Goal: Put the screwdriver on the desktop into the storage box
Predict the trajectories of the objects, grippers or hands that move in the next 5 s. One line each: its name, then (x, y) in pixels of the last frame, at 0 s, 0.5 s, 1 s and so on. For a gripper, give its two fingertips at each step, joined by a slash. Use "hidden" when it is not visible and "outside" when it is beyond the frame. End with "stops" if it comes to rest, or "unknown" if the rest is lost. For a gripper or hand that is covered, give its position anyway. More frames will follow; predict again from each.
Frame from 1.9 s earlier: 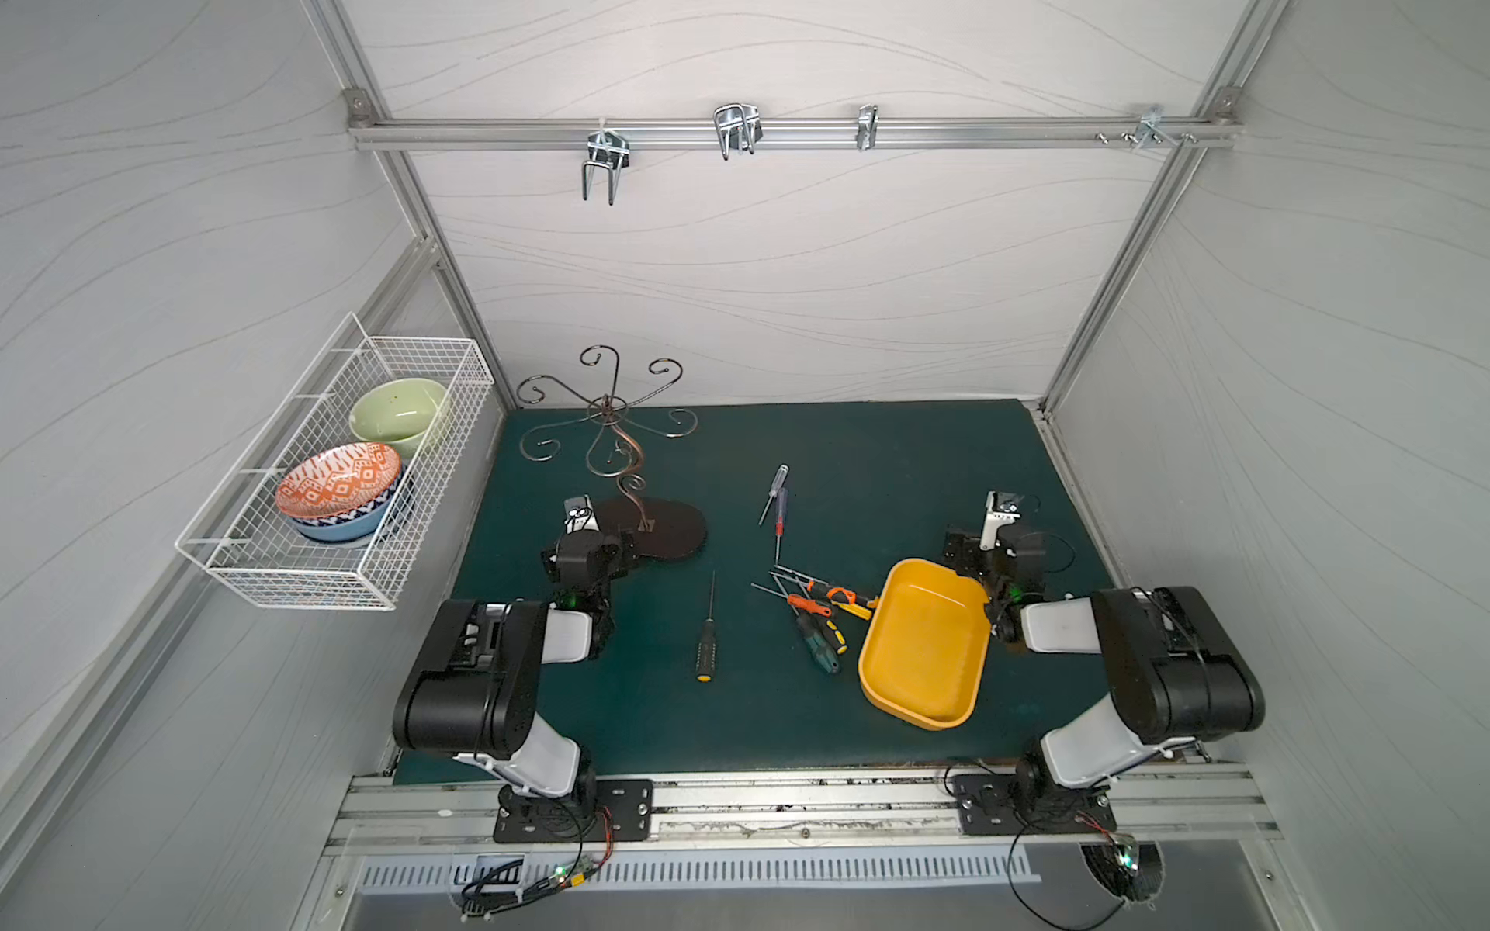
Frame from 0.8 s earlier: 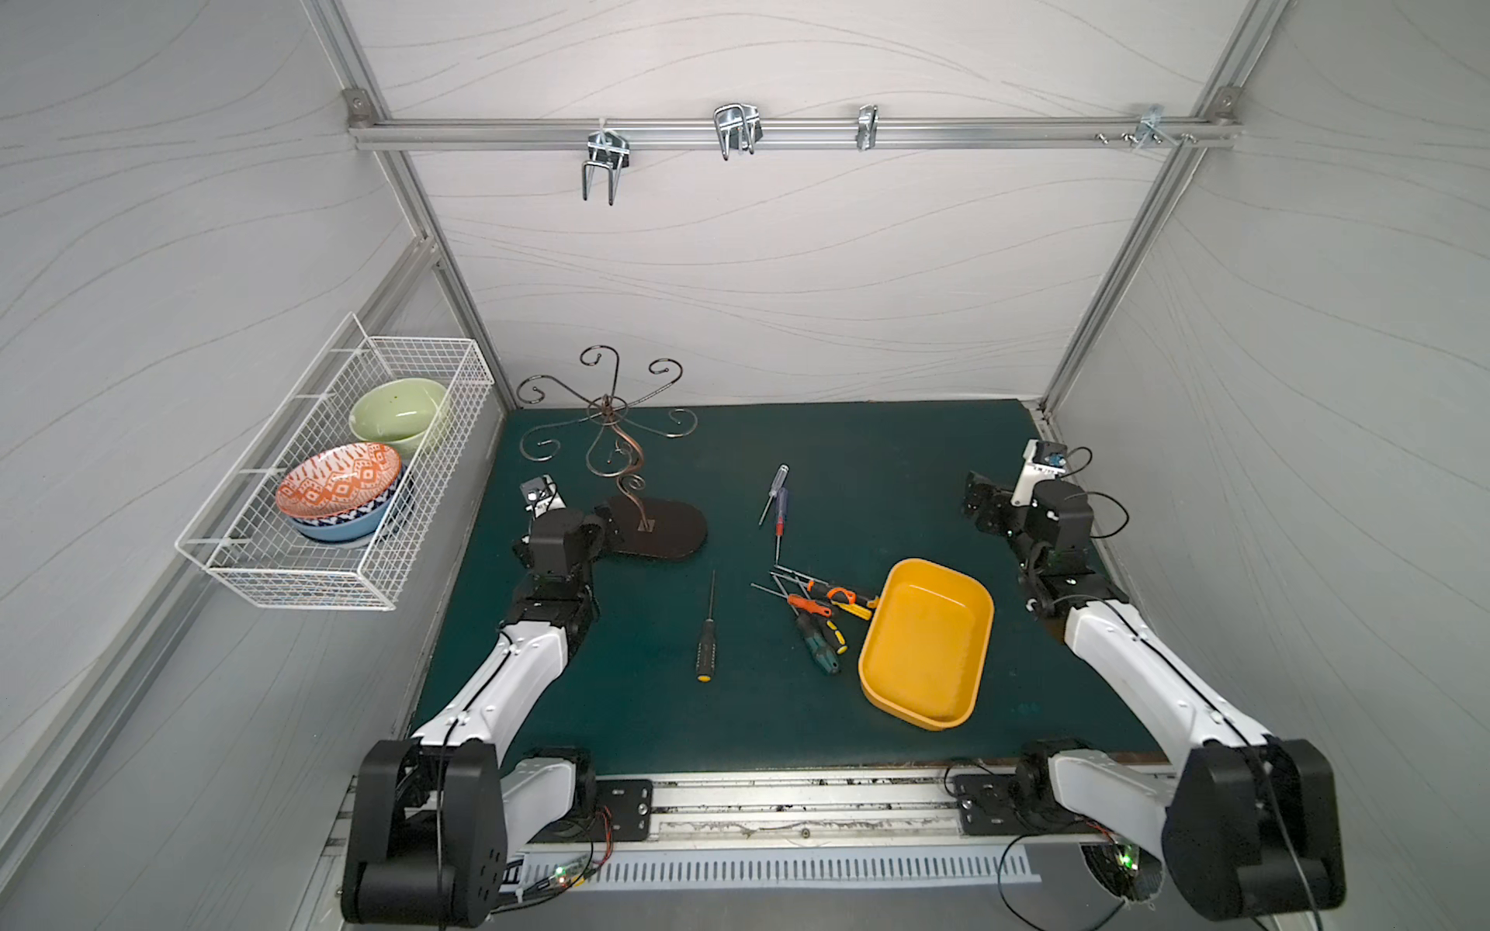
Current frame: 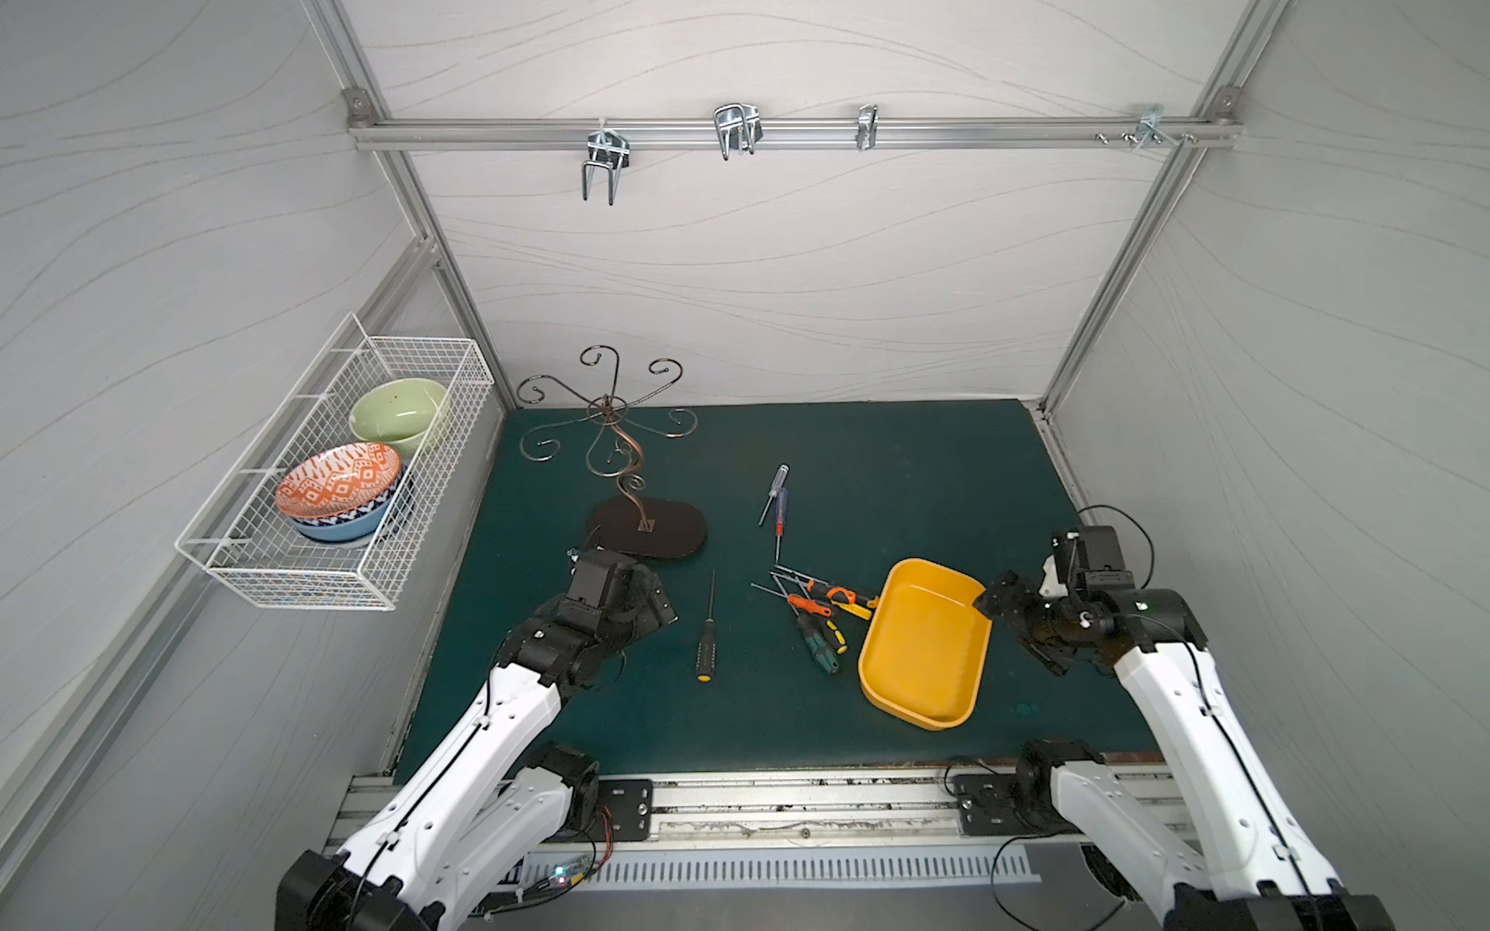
yellow storage box: (927, 642) (927, 642) (913, 633) (899, 604) stops
black-handled screwdriver: (708, 635) (708, 635) (708, 635) (708, 635) (708, 635) (708, 635) (710, 635) (765, 604) (866, 586) (884, 596) (893, 609)
orange and black screwdriver: (824, 589) (824, 589) (819, 584) (800, 573) (796, 570) (796, 570) (796, 570) (796, 570) hidden hidden hidden
amber-handled screwdriver: (838, 603) (838, 603) (831, 598) (808, 587) (803, 584) (803, 584) (803, 584) (803, 584) hidden hidden hidden
left gripper: (645, 598)/(675, 619) (649, 647)/(685, 649) (661, 670)/(696, 668) (671, 676)/(710, 672) (684, 677)/(725, 676) (683, 659)/(732, 661) (694, 656)/(723, 656) (753, 633)/(772, 634) (851, 616)/(870, 620) (865, 621)/(888, 625) (848, 613)/(890, 619)
right gripper: (978, 607)/(1001, 580) (957, 663)/(976, 626) (943, 652)/(957, 619) (924, 621)/(936, 586) (948, 613)/(959, 580) (968, 618)/(979, 587) (971, 619)/(983, 589) (978, 619)/(992, 593) (996, 627)/(1010, 601) (1003, 631)/(1017, 605) (992, 625)/(1004, 597)

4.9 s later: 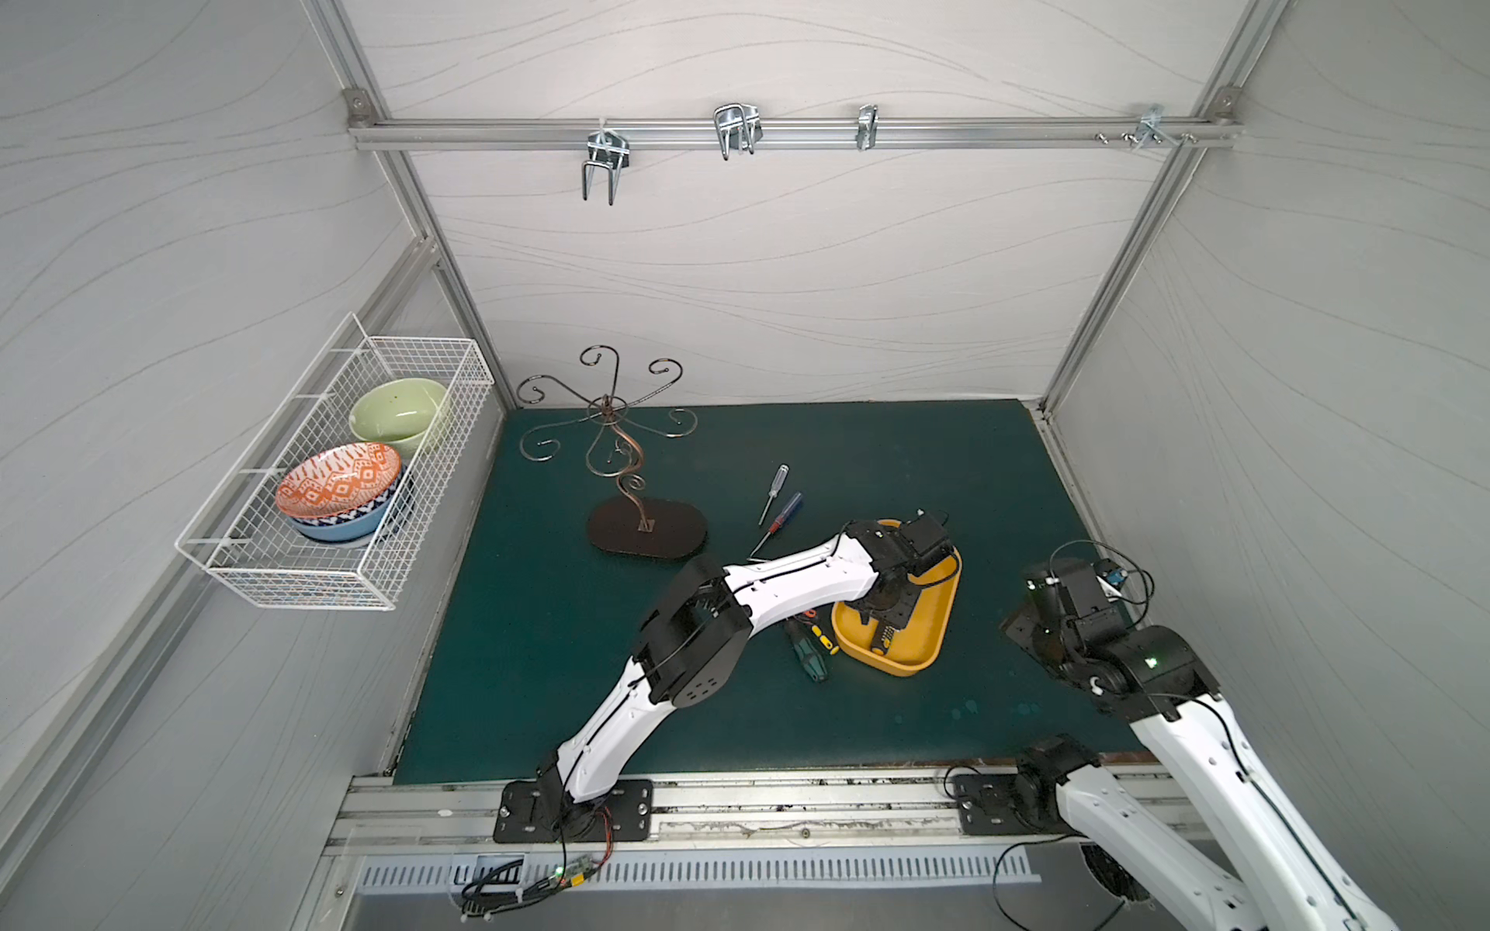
blue and red screwdriver: (778, 521) (778, 521) (778, 521) (778, 521) (778, 521) (778, 521) (773, 524) (771, 533) (768, 526) (805, 525) (872, 565)
left gripper: (861, 621)/(903, 628) (796, 580)/(836, 580) (715, 608)/(750, 612) (649, 629)/(684, 636) (654, 620)/(687, 627) (659, 615)/(691, 622) (661, 612)/(694, 619) (656, 615)/(689, 622) (646, 621)/(678, 629) stops
right gripper: (1003, 631)/(1017, 605) (947, 603)/(950, 563) (865, 580)/(871, 540) (800, 556)/(808, 516) (792, 530)/(797, 493) (785, 528)/(794, 498) (793, 533)/(796, 518) (794, 541)/(796, 527) (792, 536)/(796, 522) (821, 550)/(831, 539) (871, 583)/(886, 580)

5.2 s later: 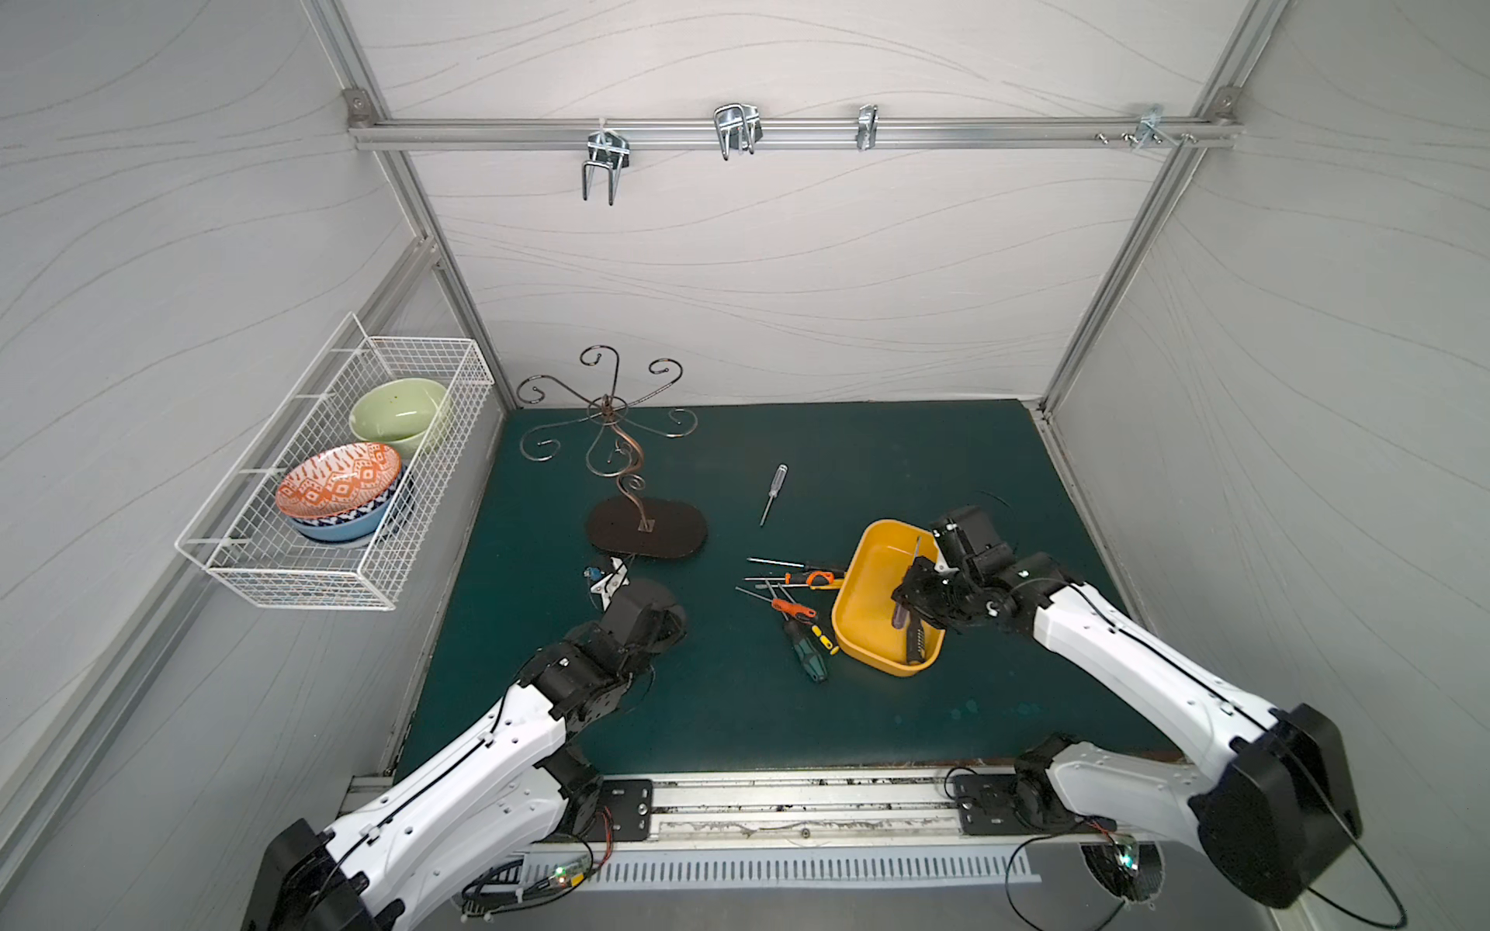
blue and red screwdriver: (903, 594) (875, 603) (864, 605) (854, 600) stops
left gripper: (654, 621)/(687, 628) (656, 626)/(689, 635) (659, 628)/(692, 635) (665, 632)/(697, 638) (671, 640)/(704, 641) (693, 654)/(730, 639) (753, 654)/(797, 628) (774, 670)/(820, 642) (791, 667)/(818, 653) (780, 662)/(803, 652) (765, 658)/(786, 649)
right gripper: (894, 598)/(910, 600) (866, 605)/(885, 610) (894, 587)/(920, 594) (937, 619)/(950, 586) (925, 619)/(933, 587) (925, 607)/(930, 574) (947, 603)/(952, 571) stops

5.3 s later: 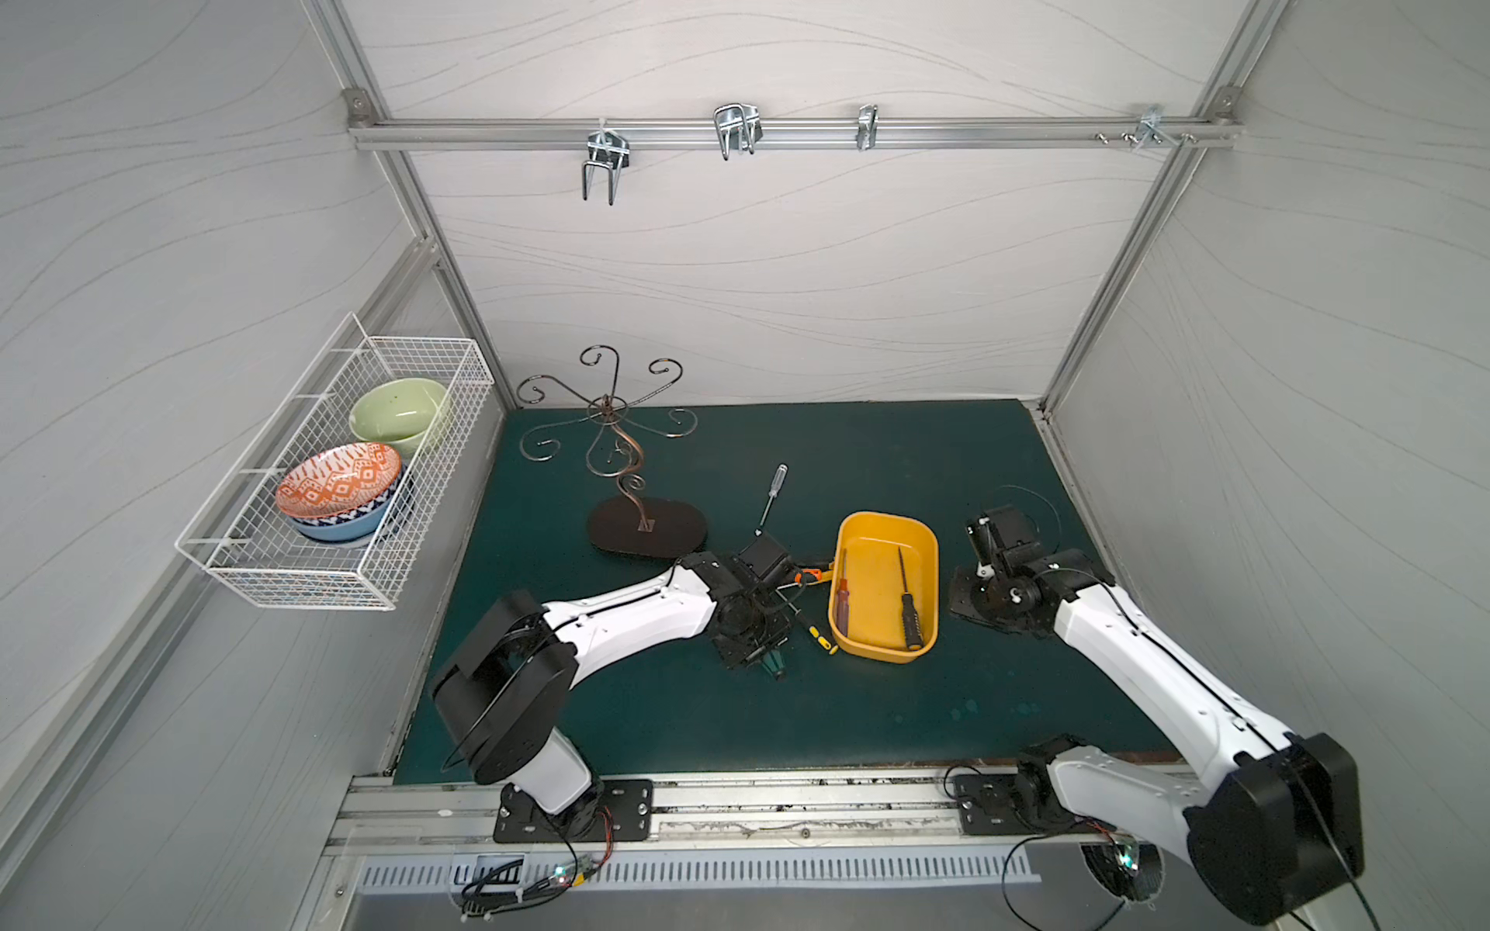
green-handled screwdriver: (761, 633) (729, 634) (765, 607) (848, 597) (867, 597) (870, 600) (885, 604) stops
left gripper: (757, 656)/(778, 647) (724, 662)/(745, 652) (758, 633)/(781, 629) (835, 619)/(859, 620) (855, 617)/(877, 618) (850, 615)/(889, 615) (806, 593)/(847, 588) (695, 601)/(731, 597) (627, 627)/(658, 627) stops
right gripper: (952, 610)/(959, 577) (954, 610)/(961, 577) (962, 612)/(969, 581) (977, 621)/(986, 591) (980, 625)/(990, 595) (979, 628)/(988, 597) (937, 619)/(942, 583) (838, 628)/(854, 601) (769, 632)/(796, 611) (757, 628)/(787, 607) (757, 627)/(777, 612)

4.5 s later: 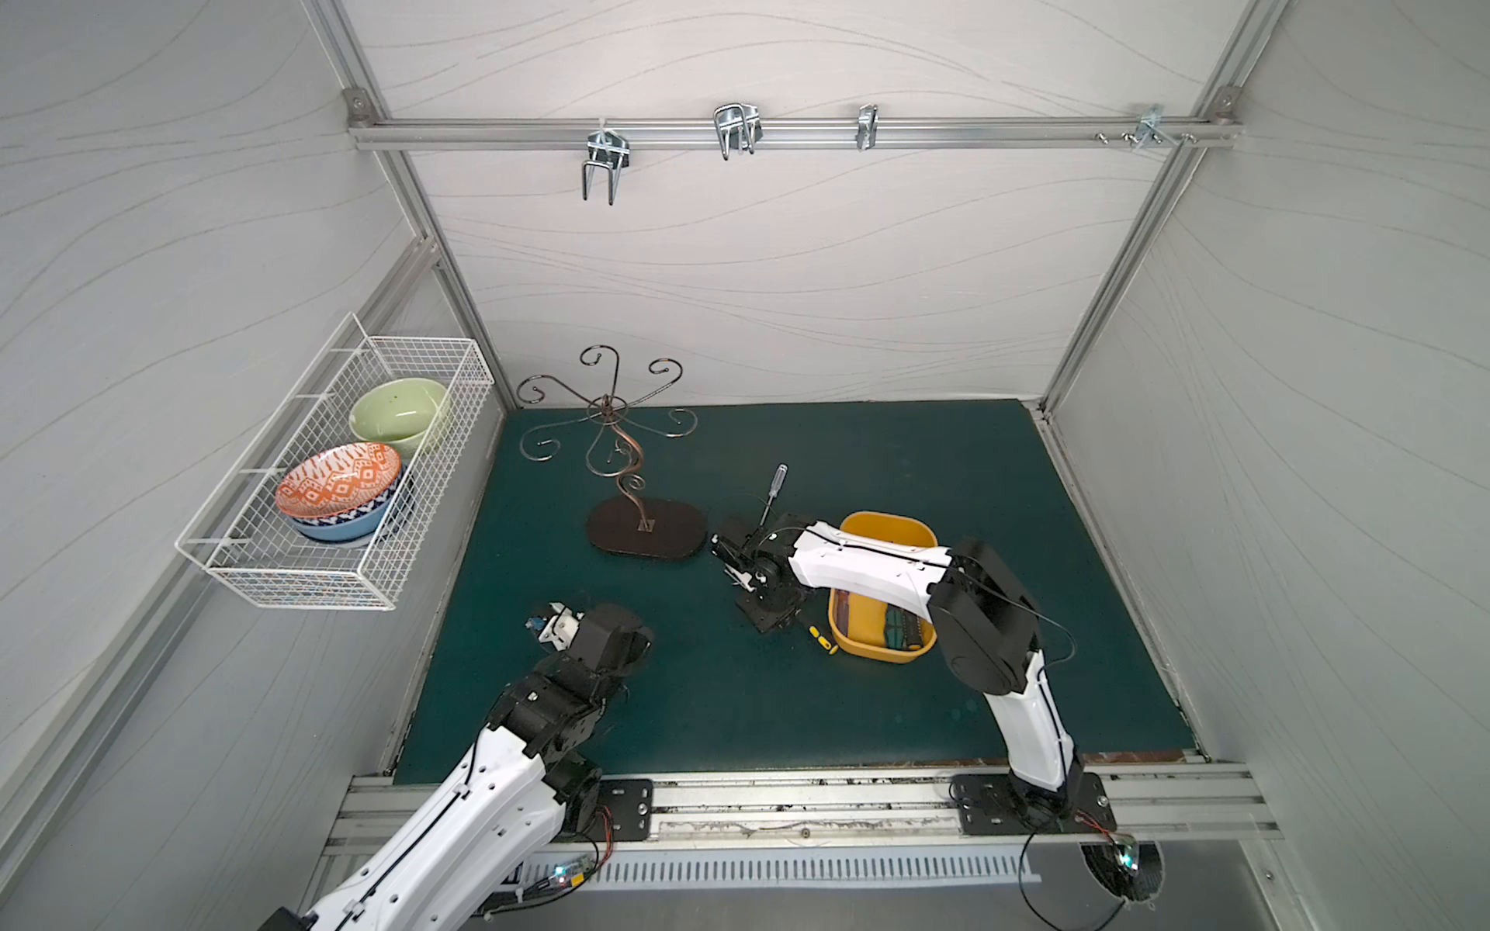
orange-handled screwdriver: hidden hidden (760, 607) (768, 610) hidden (863, 594) stops
yellow and black screwdriver: (810, 626) (810, 626) (810, 626) (810, 626) (810, 626) (810, 626) (810, 626) (810, 626) (808, 626) (799, 634) (775, 640)
left gripper: (622, 635)/(652, 638) (623, 635)/(653, 638) (622, 634)/(653, 637) (629, 638)/(661, 634) (658, 650)/(689, 635) (694, 658)/(727, 634) (744, 642)/(779, 617) (774, 641)/(809, 615) (795, 638)/(822, 619) (793, 640)/(807, 632) (769, 644)/(783, 638)
right gripper: (757, 628)/(787, 607) (757, 627)/(777, 612) (765, 632)/(779, 620) (820, 620)/(834, 613) (874, 592)/(892, 592) (862, 595)/(884, 597) (890, 587)/(916, 590) (910, 606)/(926, 585) (924, 617)/(933, 582) stops

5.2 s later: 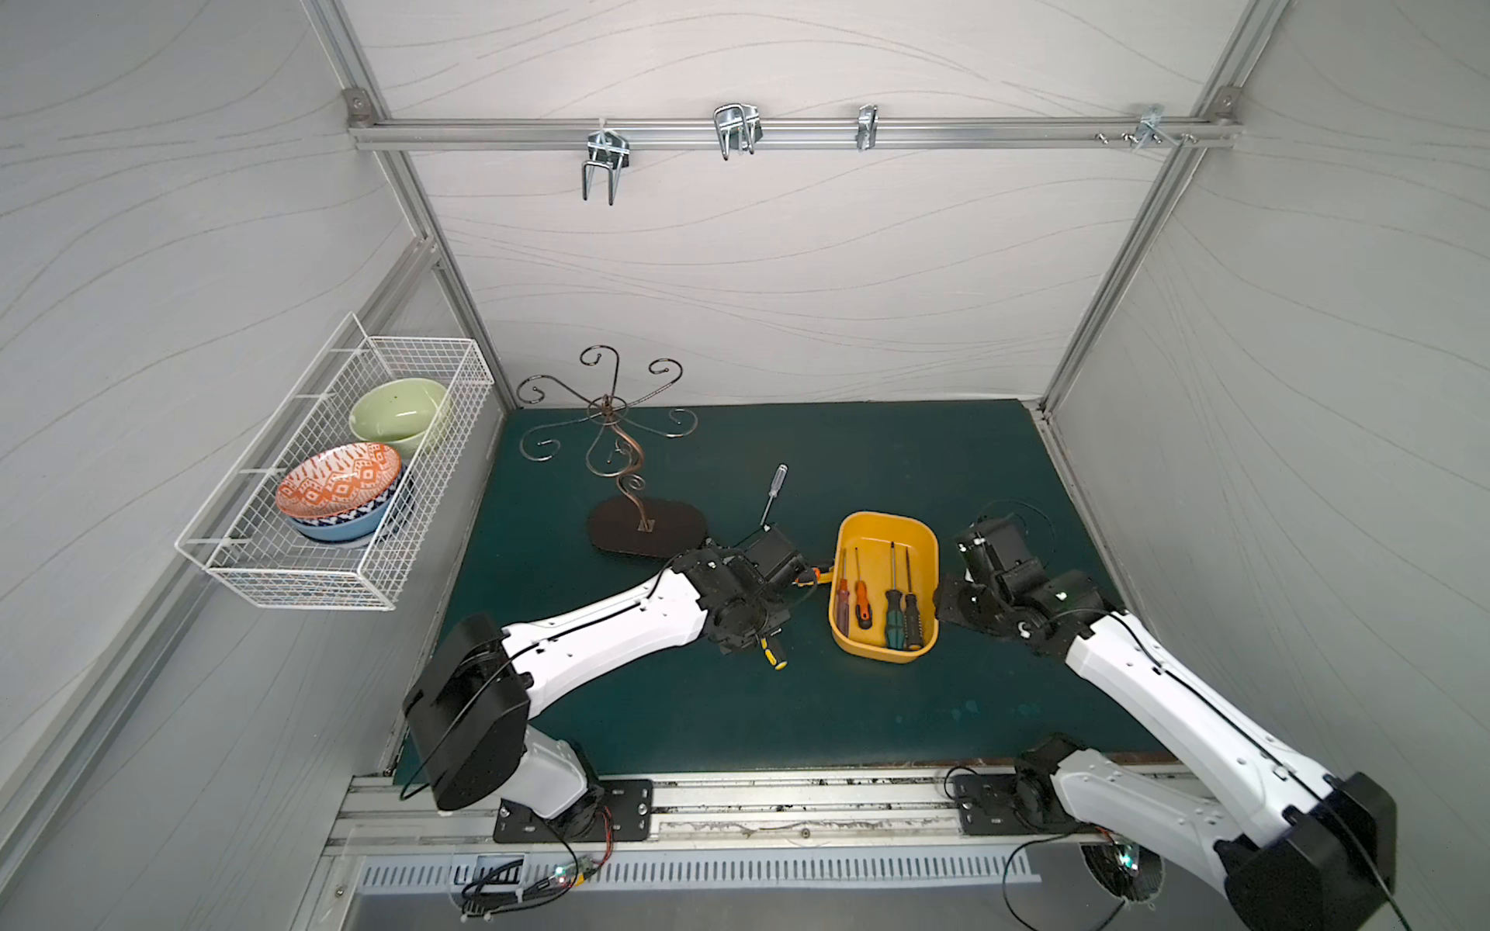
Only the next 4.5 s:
yellow and black screwdriver: (761, 635) (841, 584) (875, 596) (877, 606) stops
left gripper: (757, 640)/(771, 635) (834, 587)/(847, 587) (868, 600)/(882, 600) (861, 600)/(894, 602) (788, 576)/(826, 566) (670, 604)/(704, 594) (630, 625)/(662, 618) stops
right gripper: (938, 617)/(947, 584) (976, 624)/(985, 591) (985, 635)/(996, 600) (981, 637)/(993, 602) (941, 615)/(940, 579) (819, 604)/(824, 571) (783, 596)/(791, 565) (785, 591)/(789, 563) (785, 591)/(785, 573) (780, 594)/(778, 577)

